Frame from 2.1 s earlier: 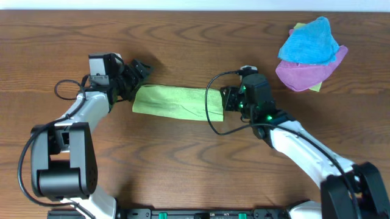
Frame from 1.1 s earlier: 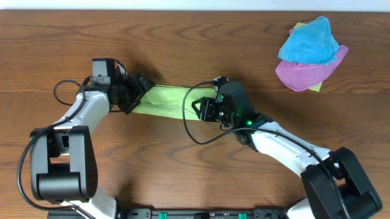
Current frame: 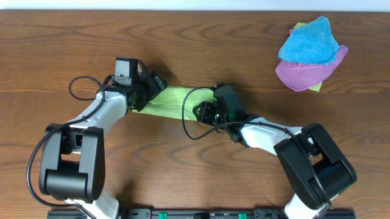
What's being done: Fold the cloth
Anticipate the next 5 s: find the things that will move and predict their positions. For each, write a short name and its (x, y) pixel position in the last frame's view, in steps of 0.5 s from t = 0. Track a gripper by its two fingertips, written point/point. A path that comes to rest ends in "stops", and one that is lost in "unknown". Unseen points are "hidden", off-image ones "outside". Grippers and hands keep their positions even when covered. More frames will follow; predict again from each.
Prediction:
robot's left gripper: (149, 97)/(166, 83) (147, 78)/(160, 64) (143, 75)/(156, 60) (135, 92)/(153, 79) (128, 91)/(146, 78) (114, 89)/(131, 75) stops
robot's right gripper: (194, 109)/(200, 112) (194, 111)/(201, 113) (194, 111)/(201, 113) (176, 109)/(183, 110) (150, 95)/(157, 96) (153, 90)/(159, 91) (150, 86)/(156, 87) (149, 89)/(155, 89) (145, 89)/(152, 86) (152, 90)/(159, 86) (151, 83)/(158, 79)

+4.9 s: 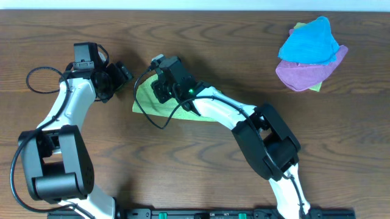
robot's right gripper: (151, 84)/(158, 80) (149, 83)/(156, 79) (149, 84)/(156, 80) (160, 86)/(167, 81) (158, 81)/(166, 75) (154, 80)/(166, 72) (151, 81)/(162, 74) (149, 83)/(162, 75) (151, 82)/(162, 75) (154, 81)/(154, 81) (142, 107)/(144, 106)

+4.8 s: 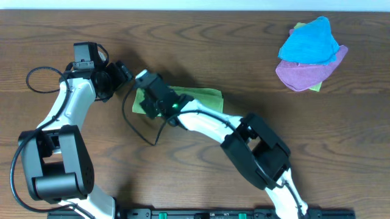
robot's left gripper: (114, 88)/(131, 74) (114, 87)/(131, 73) (116, 89)/(133, 74) (123, 105)/(142, 92) (133, 106)/(152, 96) (141, 101)/(162, 94) (145, 96)/(154, 92) (150, 99)/(150, 99) (148, 102)/(149, 102) stops
robot's right gripper: (147, 98)/(147, 98) (131, 107)/(140, 99) (170, 102)/(182, 96) (178, 105)/(196, 99) (187, 118)/(198, 115) (195, 104)/(206, 100) (199, 91)/(215, 89) (206, 110)/(222, 115) (208, 114)/(223, 122) (207, 112)/(222, 121) (203, 101)/(214, 108)

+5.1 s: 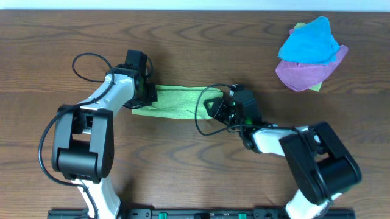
green cloth: (178, 102) (174, 97) (161, 95) (156, 97) (150, 99) (147, 102) (145, 104) stops
robot's left gripper: (149, 102)/(149, 102) (149, 102)/(149, 102) (149, 102)/(149, 102) (146, 101)/(147, 101) (122, 85)/(122, 85) (114, 83)/(115, 83) (96, 79)/(100, 77) (92, 78)/(96, 75) (94, 81)/(98, 78) (111, 95)/(118, 90) (117, 104)/(125, 97)
robot's right gripper: (206, 103)/(212, 106) (202, 88)/(202, 88) (170, 82)/(171, 82) (156, 92)/(156, 92) (147, 101)/(148, 100) (127, 100)/(142, 96) (119, 105)/(136, 99) (132, 93)/(149, 88) (131, 101)/(151, 95) (139, 98)/(159, 92) (152, 90)/(174, 83)

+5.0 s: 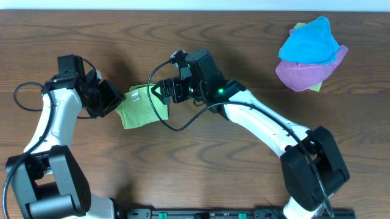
green cloth: (143, 106) (143, 106) (144, 107) (144, 107) (144, 105) (144, 104) (141, 96) (141, 94) (143, 96) stops
robot's left gripper: (117, 104)/(125, 97) (117, 107)/(125, 100) (123, 107)/(131, 102) (123, 110)/(128, 107) (126, 108)/(126, 108) (127, 99)/(128, 99) (127, 86)/(127, 86) (130, 81)/(131, 80) (118, 89)/(137, 80) (102, 85)/(117, 77) (104, 98)/(121, 86)
robot's right gripper: (152, 90)/(174, 83) (152, 91)/(173, 84) (153, 90)/(174, 83) (153, 90)/(174, 83) (153, 90)/(174, 83) (156, 93)/(177, 86) (160, 94)/(181, 88) (159, 94)/(181, 88) (154, 92)/(175, 85) (192, 84)/(213, 78) (254, 114)/(281, 110)

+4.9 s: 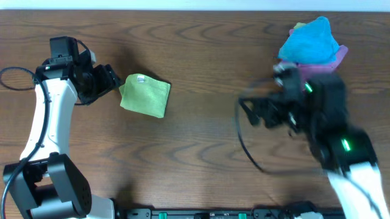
green cloth: (145, 96) (146, 96) (146, 96) (147, 95) (150, 92) (146, 84) (120, 35) (111, 35) (110, 45) (108, 47) (107, 47)
robot's left gripper: (103, 93)/(120, 81) (118, 115)/(132, 100) (125, 119)/(135, 100) (124, 116)/(133, 95) (132, 102)/(138, 86) (140, 92)/(141, 91) (109, 29)/(110, 29) (100, 33)/(100, 33) (97, 55)/(101, 43) (85, 62)/(91, 41) (72, 55)/(87, 35)
robot's right gripper: (243, 103)/(270, 98) (271, 140)/(296, 140) (272, 140)/(296, 143) stops

